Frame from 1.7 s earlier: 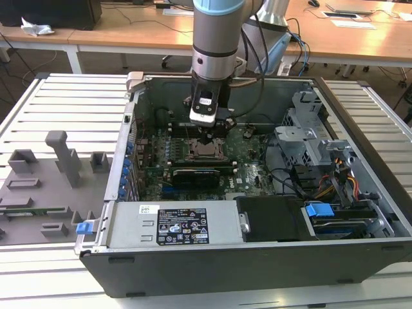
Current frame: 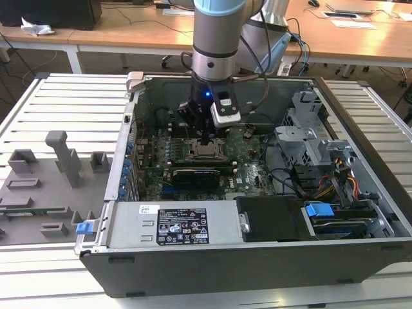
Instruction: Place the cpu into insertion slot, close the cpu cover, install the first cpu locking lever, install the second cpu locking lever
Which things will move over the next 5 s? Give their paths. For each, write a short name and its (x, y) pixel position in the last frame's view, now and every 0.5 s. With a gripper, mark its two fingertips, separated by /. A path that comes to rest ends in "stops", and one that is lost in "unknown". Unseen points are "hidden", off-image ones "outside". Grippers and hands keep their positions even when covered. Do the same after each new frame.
gripper: (206, 144)/(206, 144) (206, 144)/(206, 144) (207, 145)/(207, 145) (209, 145)/(209, 145) (205, 146)/(205, 146) (200, 147)/(200, 147) (196, 150)/(196, 150) (195, 151)/(195, 151) stops

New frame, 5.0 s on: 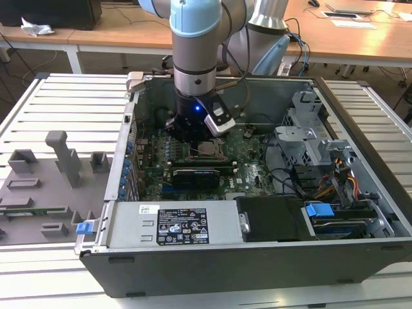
gripper: (195, 153)/(195, 153) (195, 152)/(195, 152) (196, 149)/(195, 149) (196, 148)/(196, 148) (198, 148)/(198, 148) (203, 147)/(203, 148) (208, 147)/(207, 148) (212, 148)/(212, 148) (213, 143)/(213, 143) (213, 140)/(213, 140) (211, 140)/(211, 140)

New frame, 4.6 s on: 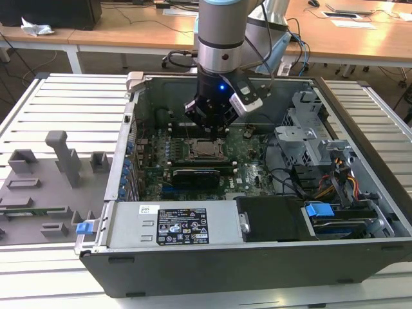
gripper: (213, 140)/(213, 140) (211, 140)/(211, 140) (211, 140)/(210, 140) (210, 140)/(210, 140) (210, 140)/(210, 140) (210, 139)/(210, 139) (211, 133)/(211, 134) (211, 131)/(211, 131) (208, 131)/(208, 131) (201, 131)/(201, 132) (192, 132)/(192, 132)

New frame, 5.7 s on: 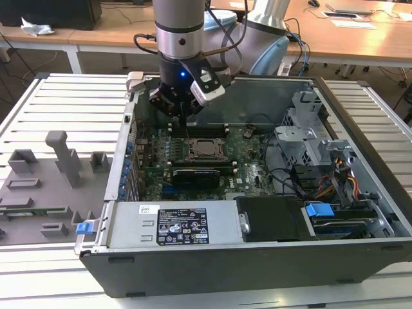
first metal CPU locking lever: (187, 131) (187, 131) (187, 131) (187, 131) (187, 131) (187, 131) (187, 131) (187, 131) (191, 130) (197, 132) (202, 133)
gripper: (184, 129)/(183, 129) (183, 129)/(183, 129) (183, 129)/(182, 129) (182, 130)/(181, 130) (181, 130)/(180, 130) (180, 127)/(180, 127) (179, 125)/(179, 125) (180, 124)/(179, 124) (187, 124)/(187, 124) (199, 125)/(199, 125) (208, 125)/(208, 125)

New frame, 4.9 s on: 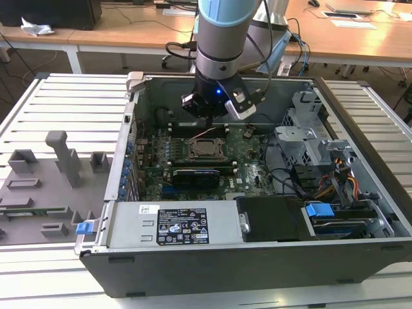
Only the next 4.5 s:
gripper: (208, 125)/(208, 125) (210, 126)/(210, 126) (209, 128)/(209, 128) (209, 130)/(209, 130) (209, 130)/(208, 130) (210, 131)/(210, 131) (211, 132)/(211, 132) (212, 133)/(212, 133) stops

